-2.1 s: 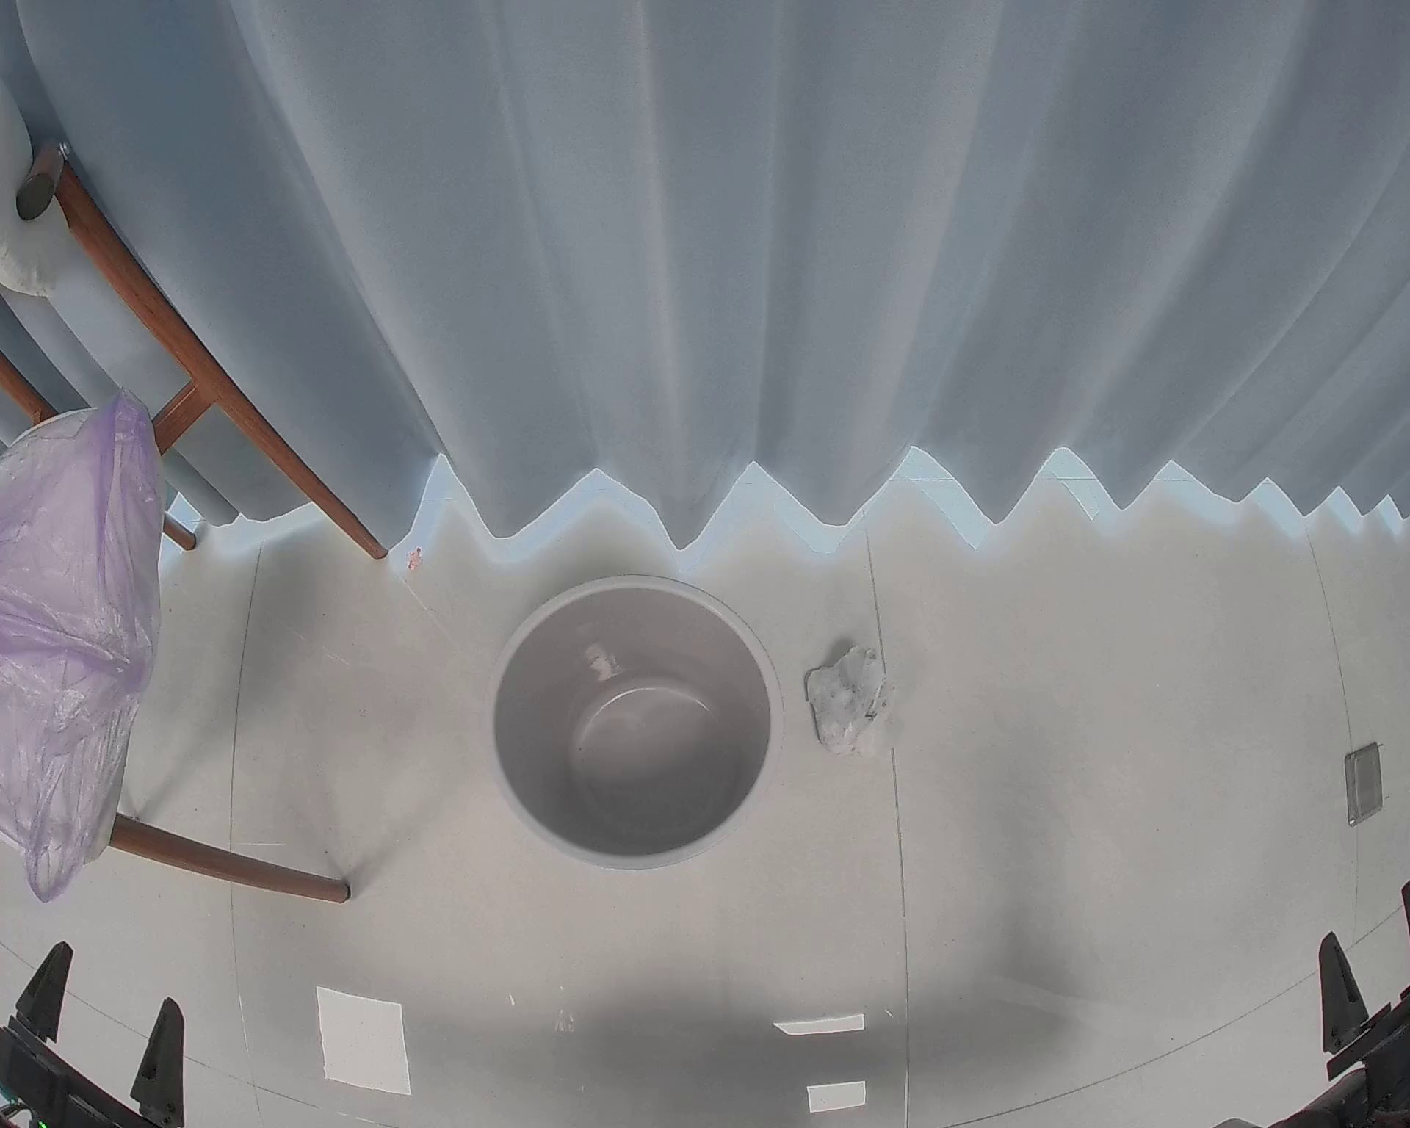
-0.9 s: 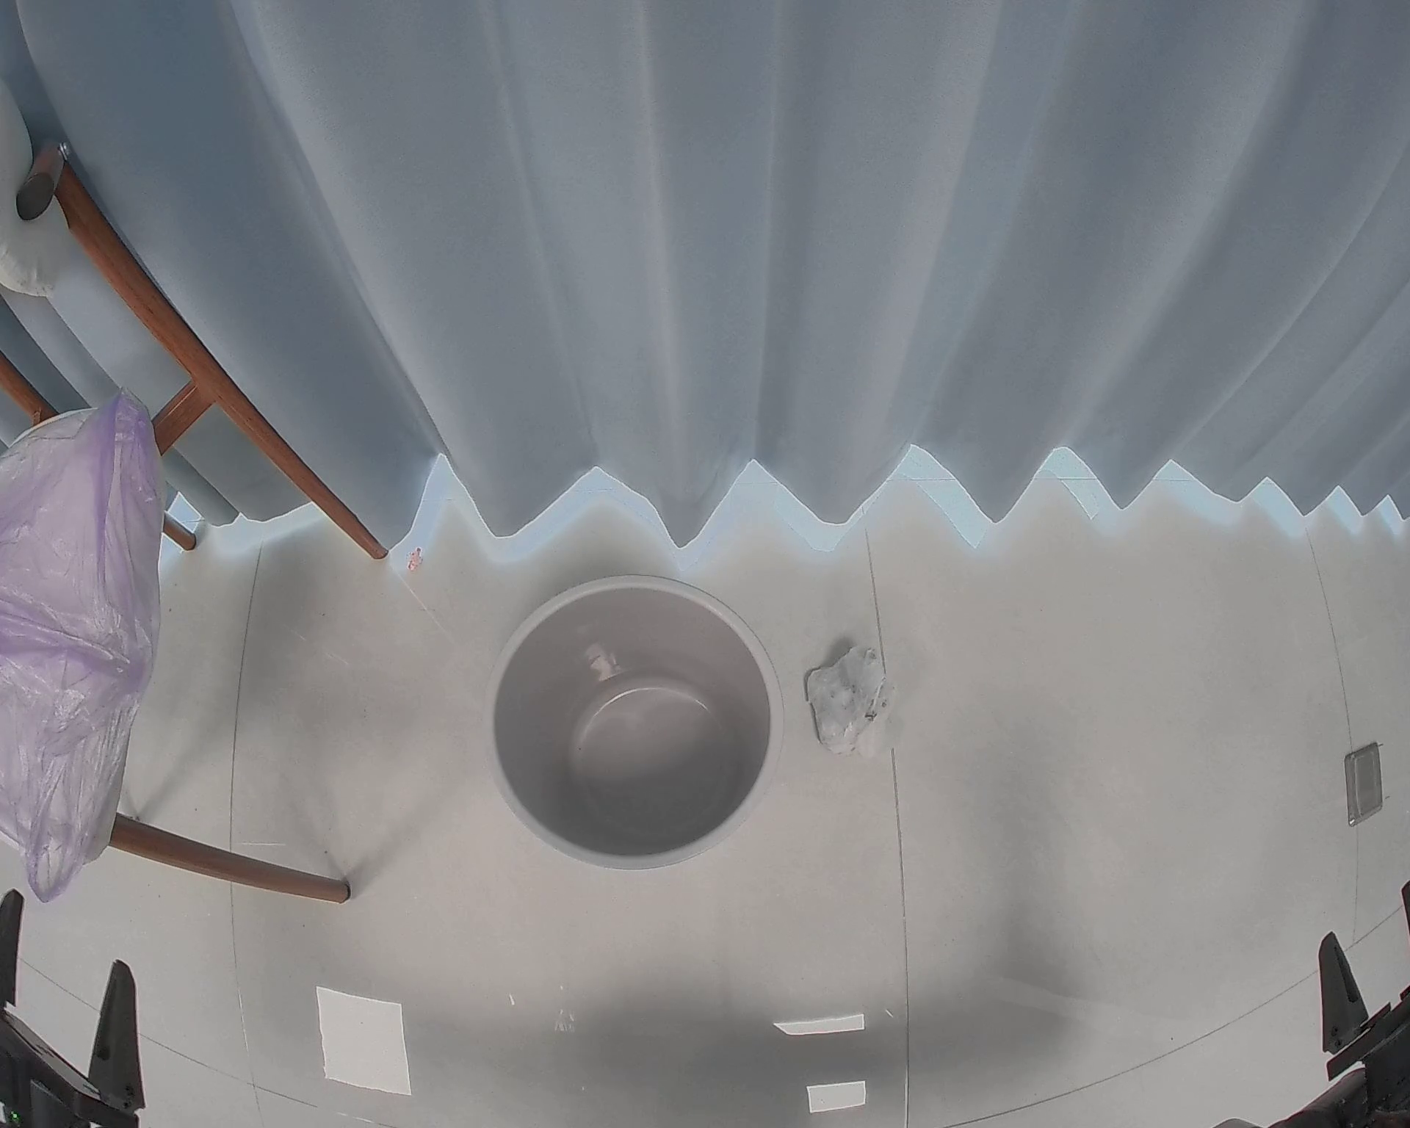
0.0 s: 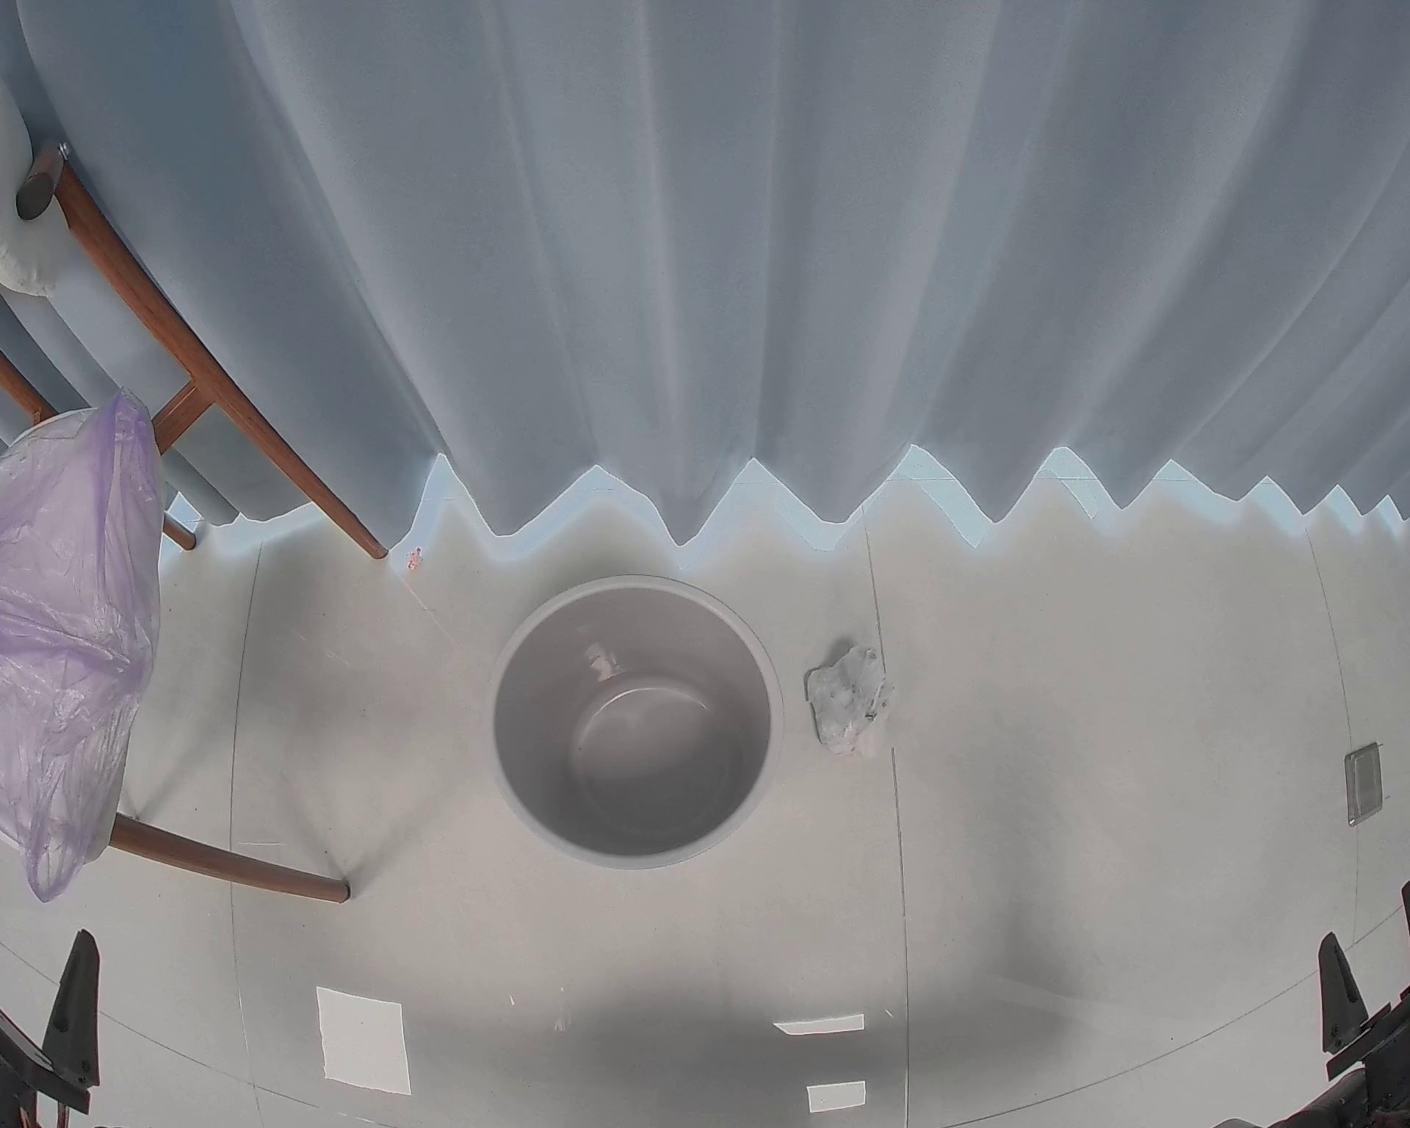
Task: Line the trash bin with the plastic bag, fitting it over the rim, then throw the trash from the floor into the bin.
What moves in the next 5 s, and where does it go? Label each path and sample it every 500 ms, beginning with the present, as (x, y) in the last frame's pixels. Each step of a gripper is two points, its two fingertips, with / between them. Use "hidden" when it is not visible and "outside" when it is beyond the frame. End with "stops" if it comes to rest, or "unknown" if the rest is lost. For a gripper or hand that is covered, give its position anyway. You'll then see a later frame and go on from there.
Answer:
robot's left gripper: outside/(84, 935) outside/(76, 901) outside/(104, 859) (8, 724)/(125, 837) (48, 694)/(164, 818) (88, 693)/(204, 837) (60, 698)/(177, 821) (26, 672)/(142, 769) (47, 657)/(155, 740) (52, 628)/(154, 712) (64, 601)/(160, 682)

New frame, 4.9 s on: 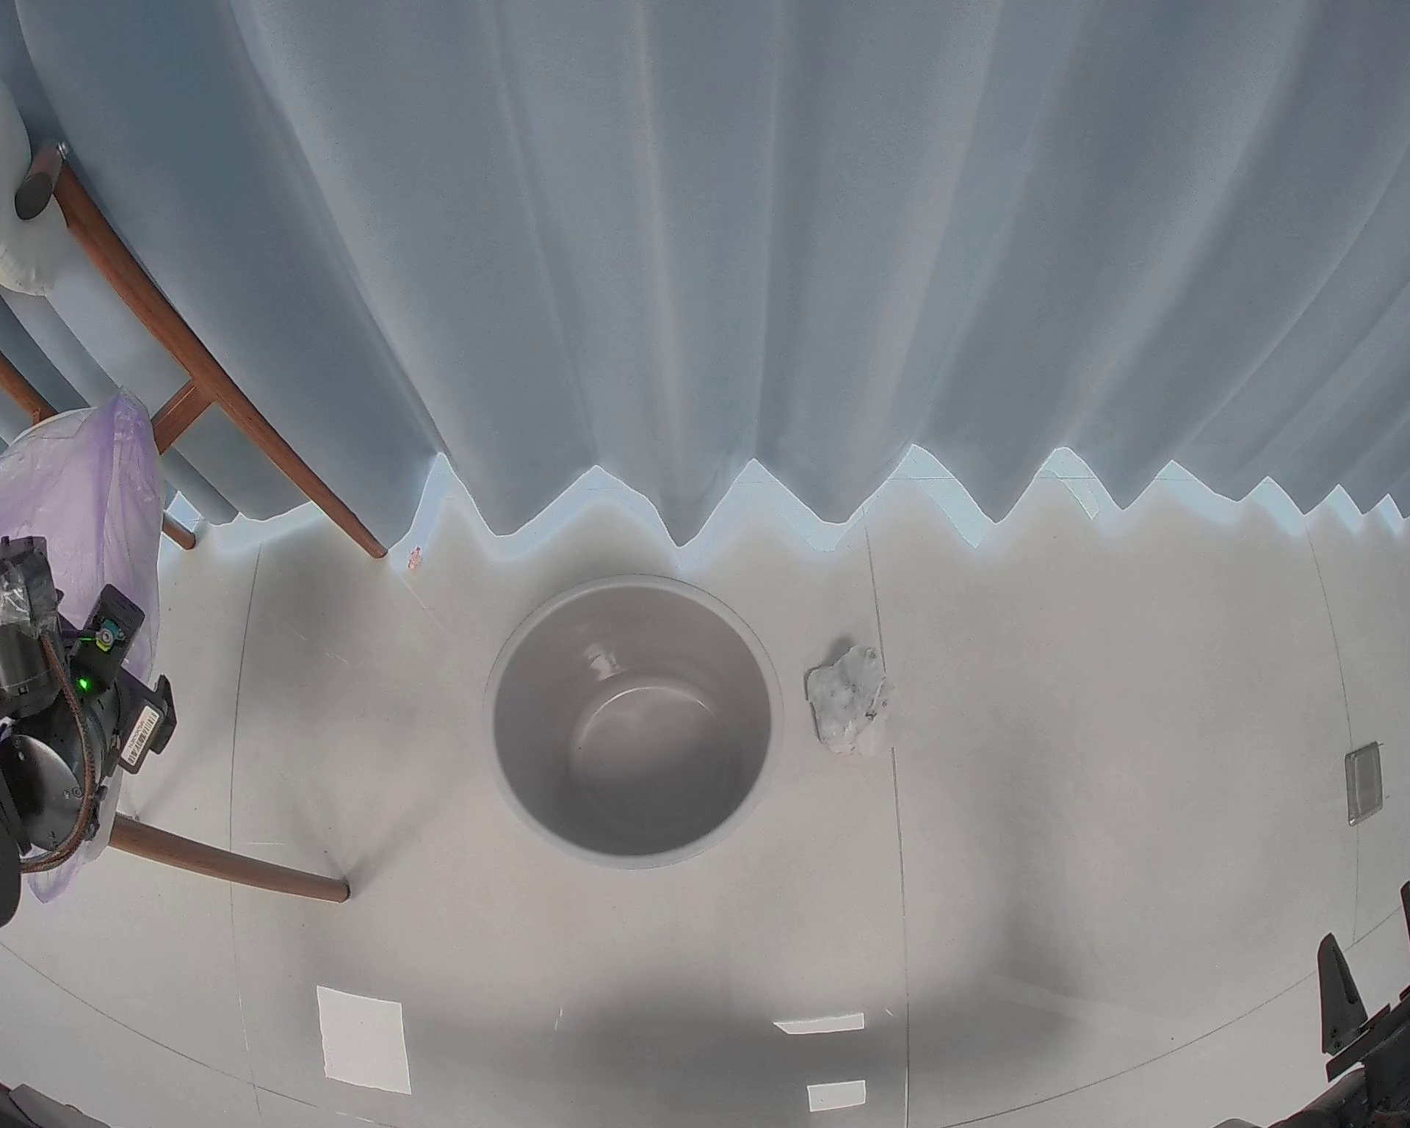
purple plastic bag: (64, 623) (64, 623) (68, 627) (75, 624) (81, 625) (87, 636) (93, 649) (104, 659) (126, 649) (151, 634) (176, 619)
robot's left gripper: (59, 601)/(156, 681) (92, 637)/(127, 666) (96, 658)/(100, 662) (120, 647)/(124, 651) (148, 645)/(153, 649) (146, 687)/(151, 689) (150, 708)/(154, 707) (165, 706)/(168, 706) (146, 644)/(148, 642) (170, 566)/(172, 564) (276, 536)/(278, 536)

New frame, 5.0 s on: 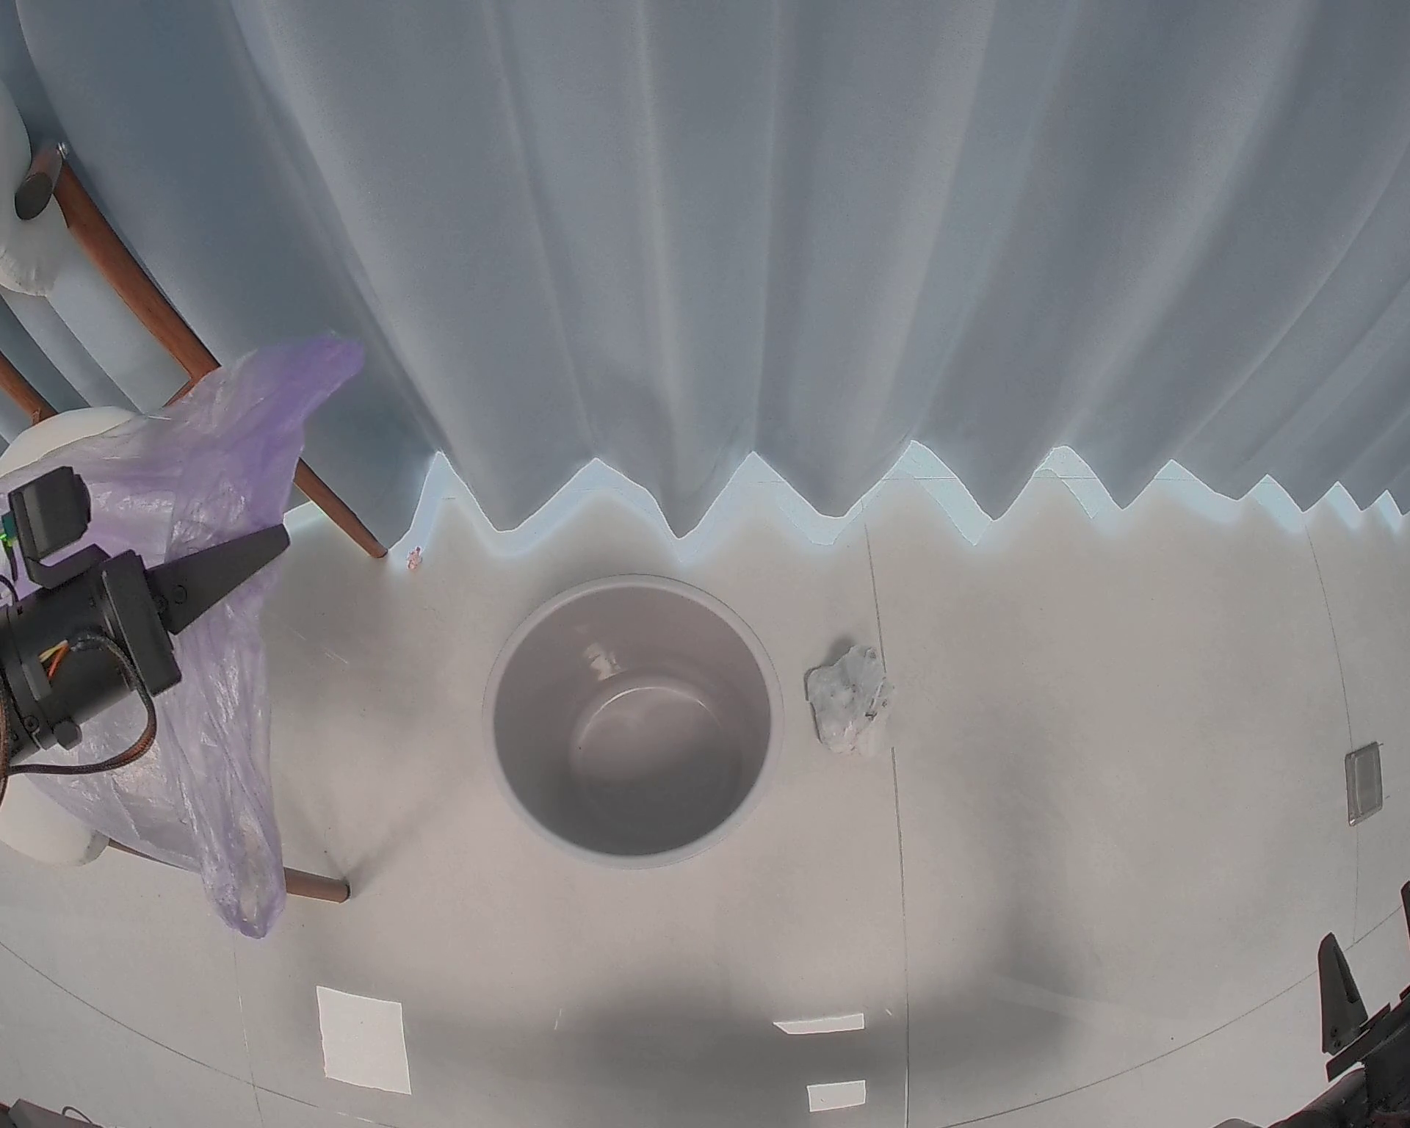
purple plastic bag: (176, 619) (208, 619) (239, 619) (288, 623) (404, 642) (506, 659) (547, 671) (587, 683) (595, 678) (608, 687) (610, 701)
robot's left gripper: (276, 536)/(278, 536) (322, 560)/(325, 559) (390, 583)/(393, 584) (411, 532)/(414, 532) (490, 542)/(492, 543) (549, 569)/(553, 570) (562, 583)/(566, 584) (588, 600)/(593, 601) (609, 552)/(614, 553) (599, 581)/(603, 582) (582, 587)/(587, 588)

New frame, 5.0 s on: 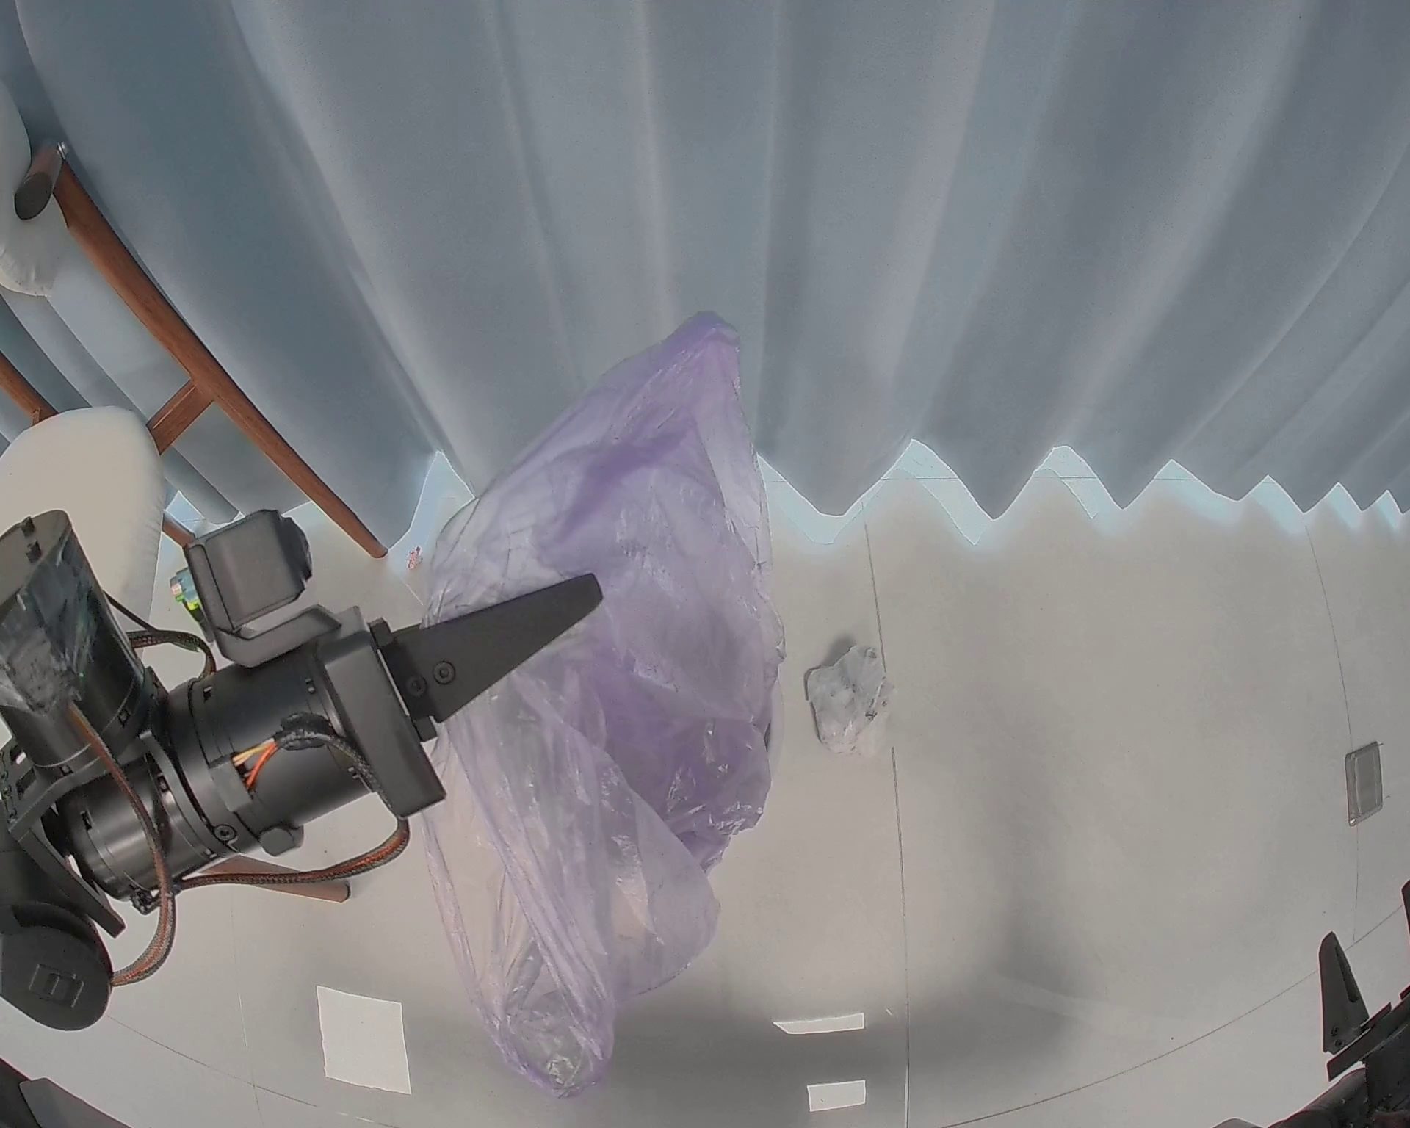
purple plastic bag: (610, 701) (599, 690) (604, 701) (608, 713) (613, 725) (613, 729) (613, 729) (613, 730) (613, 731) (607, 726) (595, 712)
robot's left gripper: (582, 587)/(587, 588) (577, 586)/(582, 586) (585, 617)/(590, 617) (593, 633)/(597, 633) (587, 657)/(592, 657) (589, 665)/(593, 665) (588, 666)/(593, 666) (588, 666)/(593, 666) (588, 667)/(593, 667) (589, 670)/(593, 670) (576, 682)/(580, 682)

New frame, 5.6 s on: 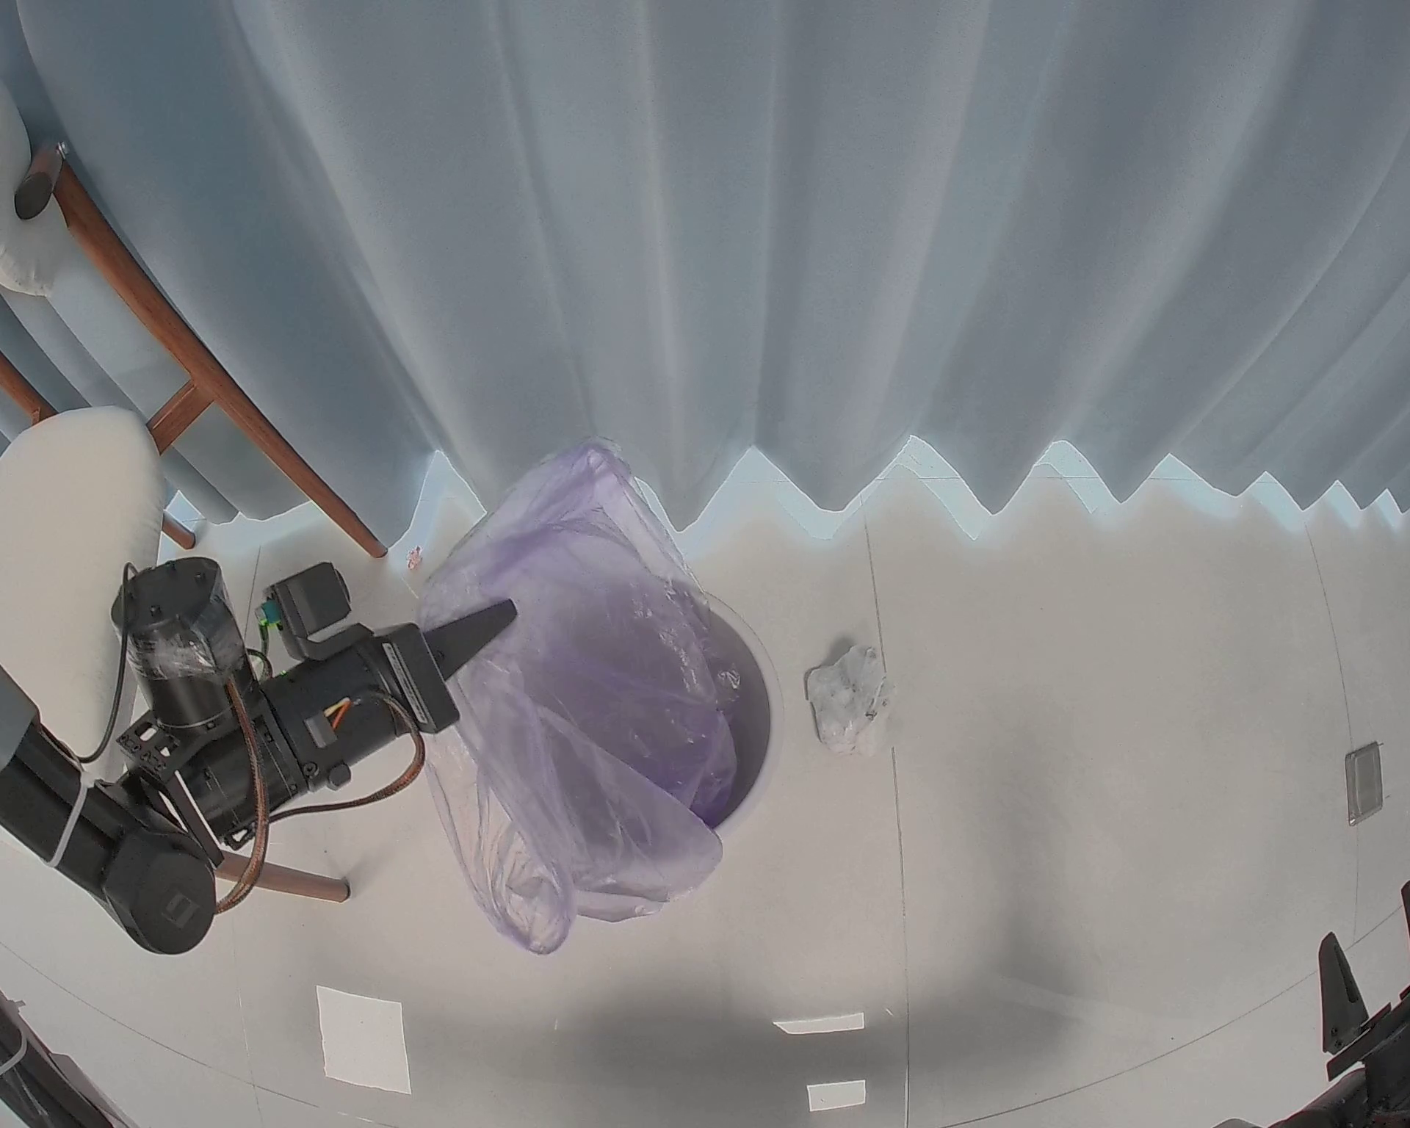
purple plastic bag: (579, 696) (590, 695) (601, 695) (609, 695) (604, 702) (584, 699) (573, 693) stops
robot's left gripper: (504, 609)/(508, 608) (452, 538)/(456, 537) (511, 559)/(515, 558) (561, 629)/(565, 630) (558, 636)/(563, 636) (540, 634)/(544, 634) (535, 605)/(539, 605) (536, 586)/(541, 587) (539, 572)/(544, 572) stops
robot's right gripper: (1331, 940)/(1405, 894) (1331, 939)/(1405, 894) (1331, 940)/(1405, 894) (1331, 940)/(1405, 893) (1331, 940)/(1405, 893) (1330, 941)/(1404, 894) (1320, 950)/(1397, 895) (1385, 863)/outside (1212, 877)/(1260, 832) (1003, 978)/(1070, 917) (775, 982)/(886, 915)

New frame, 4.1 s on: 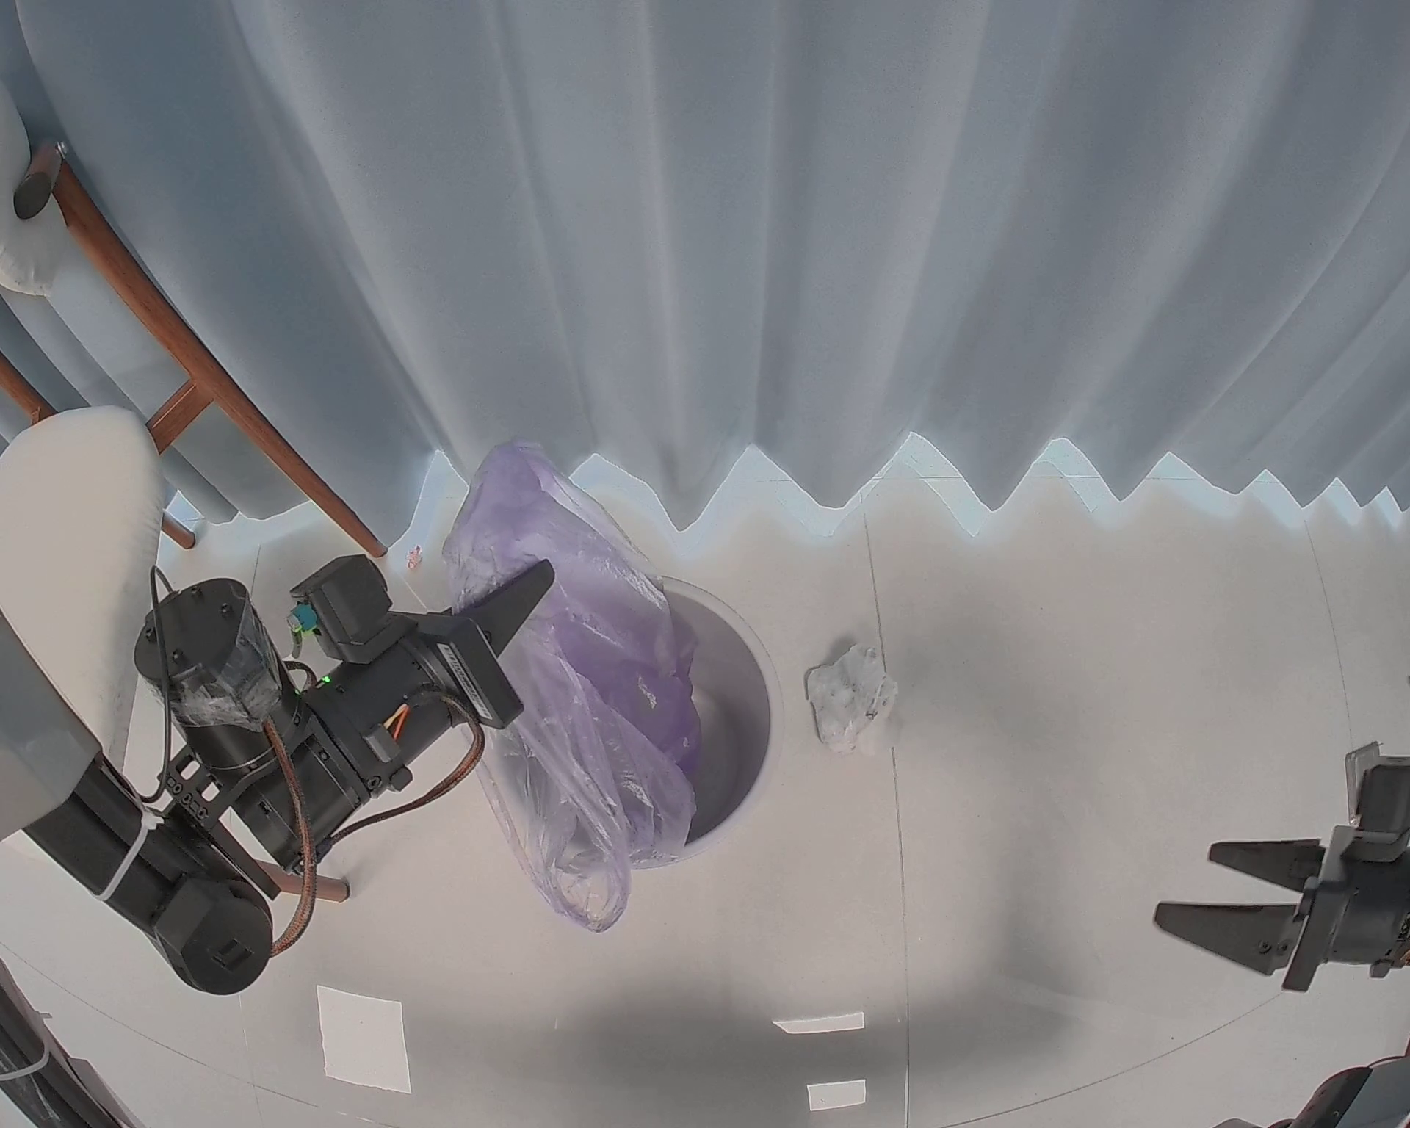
purple plastic bag: (575, 685) (576, 684) (577, 684) (579, 684) (585, 684) (592, 688) (599, 679) (624, 680) (645, 687) stops
robot's left gripper: (539, 570)/(544, 570) (541, 566)/(546, 566) (538, 564)/(543, 565) (542, 570)/(547, 570) (555, 579)/(561, 580) (581, 597)/(587, 598) (588, 601)/(594, 601) (529, 596)/(639, 608) (423, 632)/(525, 601) (358, 600)/(425, 525) (423, 661)/(487, 582)
robot's right gripper: (1164, 915)/(1215, 860) (955, 965)/(1027, 907) (756, 980)/(875, 918) (661, 945)/(797, 892) (588, 897)/(727, 847) (606, 863)/(738, 826) (676, 816)/(689, 814) (731, 805)/(738, 803) (772, 793)/(779, 792) stops

